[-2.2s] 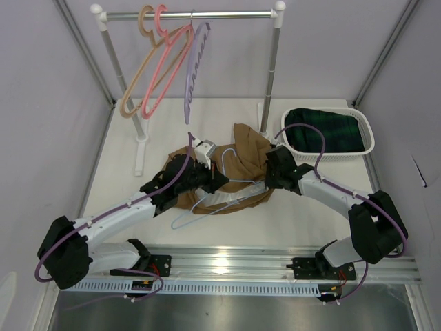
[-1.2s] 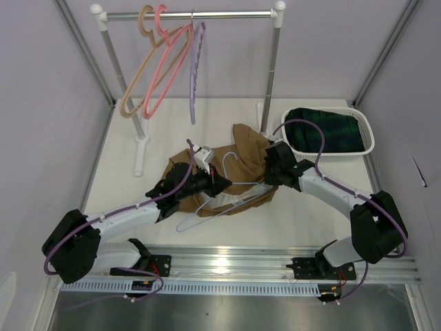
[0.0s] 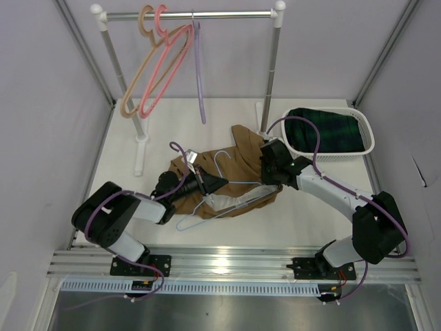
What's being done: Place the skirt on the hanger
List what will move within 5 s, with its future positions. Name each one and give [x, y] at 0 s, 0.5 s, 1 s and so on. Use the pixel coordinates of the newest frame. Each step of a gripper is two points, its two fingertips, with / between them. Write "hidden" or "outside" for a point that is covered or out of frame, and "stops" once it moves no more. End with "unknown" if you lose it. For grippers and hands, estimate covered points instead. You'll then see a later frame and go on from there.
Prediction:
brown skirt: [226, 177] [229, 178] [229, 178] [230, 178] [229, 178] [229, 178] [230, 178] [231, 179] [233, 182] [234, 186] [234, 186]
light blue wire hanger: [226, 195] [229, 199] [231, 199] [231, 199] [231, 199] [232, 199] [233, 199] [238, 194] [247, 193] [254, 198] [254, 199]
robot's left gripper: [228, 180]/[228, 180] [231, 184]/[231, 184] [233, 185]/[233, 185] [233, 185]/[233, 185] [233, 185]/[233, 185] [234, 186]/[234, 186] [235, 187]/[235, 187] [239, 182]/[239, 182] [255, 176]/[255, 176] [261, 187]/[261, 187] [261, 187]/[261, 187]
robot's right gripper: [264, 180]/[264, 180] [265, 190]/[266, 190] [262, 194]/[274, 193] [271, 194]/[276, 194] [277, 194]/[284, 195] [279, 195]/[288, 195] [285, 196]/[285, 196] [295, 190]/[295, 190] [311, 192]/[311, 192] [285, 193]/[293, 194] [286, 194]/[293, 196]

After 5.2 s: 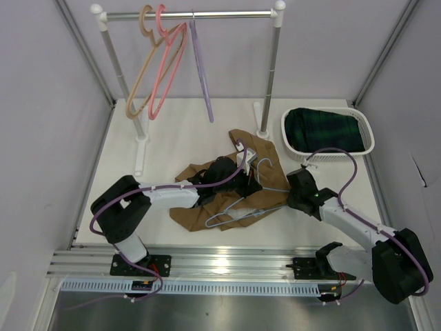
robot's right gripper: [290, 201]/[295, 202] [291, 199]/[296, 201] [293, 197]/[299, 199] [293, 193]/[293, 193] [286, 195]/[286, 195] [279, 197]/[287, 200] [266, 188]/[275, 188] [257, 191]/[267, 189] [256, 186]/[265, 184] [255, 180]/[263, 180] [257, 176]/[265, 176]

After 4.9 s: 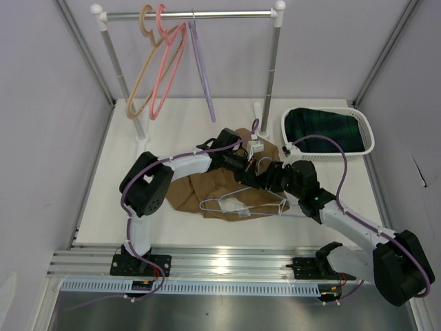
light blue wire hanger: [254, 197] [254, 200] [253, 200] [253, 201] [252, 203] [251, 204] [247, 202] [244, 198] [241, 194] [240, 190] [242, 190]
robot's left gripper: [259, 188]/[259, 188] [258, 192]/[258, 192] [258, 192]/[258, 192] [258, 193]/[258, 193] [256, 194]/[256, 194] [254, 195]/[256, 198] [249, 189]/[251, 191] [239, 184]/[243, 188] [239, 187]/[239, 187] [237, 182]/[237, 182] [240, 185]/[240, 185]
robot's right gripper: [256, 177]/[265, 177] [265, 154]/[274, 155] [263, 155]/[272, 156] [258, 167]/[268, 168] [266, 172]/[266, 172] [269, 175]/[269, 175] [270, 171]/[271, 171] [269, 170]/[269, 170] [265, 170]/[273, 170] [257, 177]/[269, 177] [242, 174]/[252, 173]

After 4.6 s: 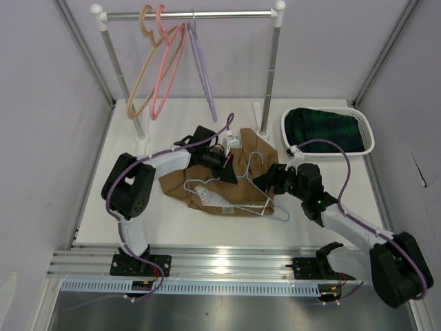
light blue wire hanger: [240, 189] [242, 190] [243, 188] [243, 190] [246, 193] [247, 192] [246, 186] [247, 182] stops
robot's left gripper: [237, 182]/[237, 182] [240, 185]/[240, 185] [242, 180]/[242, 180] [242, 182]/[242, 182] [228, 160]/[238, 166] [192, 179]/[206, 181] [188, 189]/[202, 189] [204, 199]/[210, 201] stops
robot's right gripper: [254, 180]/[265, 179] [241, 173]/[250, 172] [240, 171]/[247, 171] [245, 171]/[245, 171] [247, 175]/[247, 175] [248, 173]/[249, 173] [249, 166]/[249, 166] [252, 162]/[253, 163] stops

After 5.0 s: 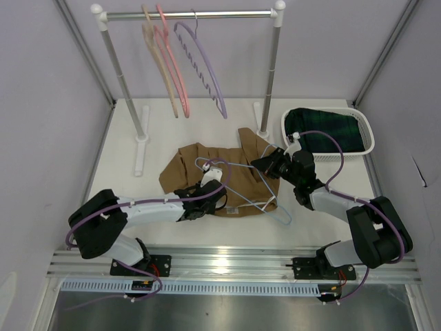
brown skirt: [223, 176] [223, 176] [224, 176] [225, 176] [226, 176] [227, 177] [227, 179] [227, 179] [227, 182] [228, 187] [228, 191]
light blue wire hanger: [247, 181] [247, 181] [249, 181] [250, 182] [252, 190] [254, 195] [254, 198] [254, 198] [259, 190] [263, 187] [265, 176]
robot's left gripper: [205, 201]/[211, 203] [207, 201]/[207, 201] [211, 199]/[211, 199] [204, 188]/[204, 188] [201, 184]/[201, 184] [201, 184]/[201, 184] [200, 184]/[200, 184] [205, 184]/[205, 184] [211, 179]/[211, 179] [212, 174]/[212, 174] [215, 164]/[215, 164]
robot's right gripper: [252, 162]/[253, 162] [253, 162]/[253, 163] [254, 163]/[255, 163] [255, 161]/[255, 161] [255, 170]/[256, 170] [257, 178]/[258, 178] [257, 182]/[257, 182] [252, 181]/[253, 181] [257, 172]/[258, 172] [263, 168]/[264, 168] [265, 150]/[266, 150]

